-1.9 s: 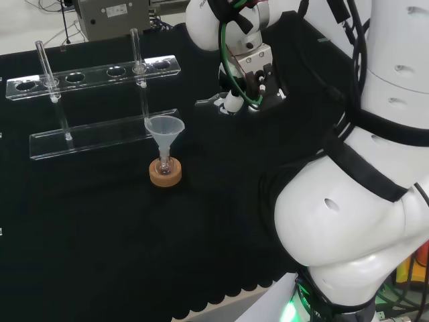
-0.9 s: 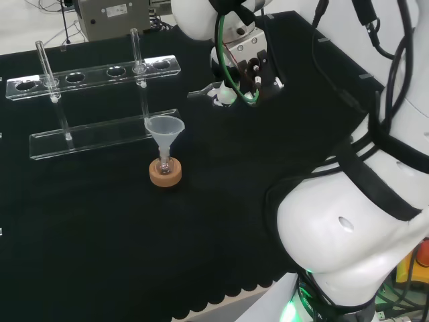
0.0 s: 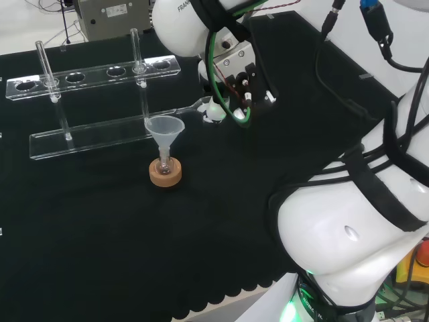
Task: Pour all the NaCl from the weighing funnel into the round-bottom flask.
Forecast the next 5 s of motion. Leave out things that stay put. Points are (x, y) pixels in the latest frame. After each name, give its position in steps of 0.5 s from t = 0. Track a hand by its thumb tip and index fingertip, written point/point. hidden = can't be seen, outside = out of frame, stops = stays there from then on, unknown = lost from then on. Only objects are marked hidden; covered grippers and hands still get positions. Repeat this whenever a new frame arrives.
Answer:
clear glass weighing funnel: (198, 107) (193, 107) (190, 107) (190, 109) (189, 110) (187, 111) (181, 108) (180, 107) (183, 108) stops
robot hand: (211, 117)/(208, 102) (206, 118)/(202, 103) (204, 116)/(200, 101) (203, 116)/(199, 102) (203, 117)/(198, 102) (200, 116)/(195, 101) (194, 113)/(189, 99) (192, 111)/(188, 97) (195, 111)/(190, 98) stops

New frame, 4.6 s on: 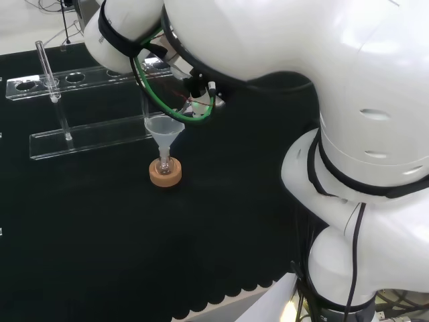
robot hand: (198, 111)/(192, 98) (196, 113)/(190, 100) (193, 115)/(187, 102) (190, 116)/(184, 103) (187, 117)/(181, 103) (183, 117)/(177, 104) (180, 117)/(174, 103) (180, 114)/(174, 101) (176, 115)/(170, 102) stops

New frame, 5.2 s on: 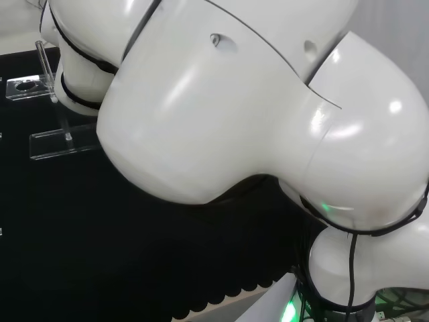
robot hand: (173, 114)/(167, 101) (170, 114)/(164, 101) (168, 114)/(162, 101) (164, 116)/(158, 102) (161, 117)/(155, 103) (160, 117)/(153, 104) (160, 117)/(153, 104) (163, 115)/(157, 102) (169, 112)/(163, 99) (174, 108)/(168, 95) (179, 105)/(173, 92)

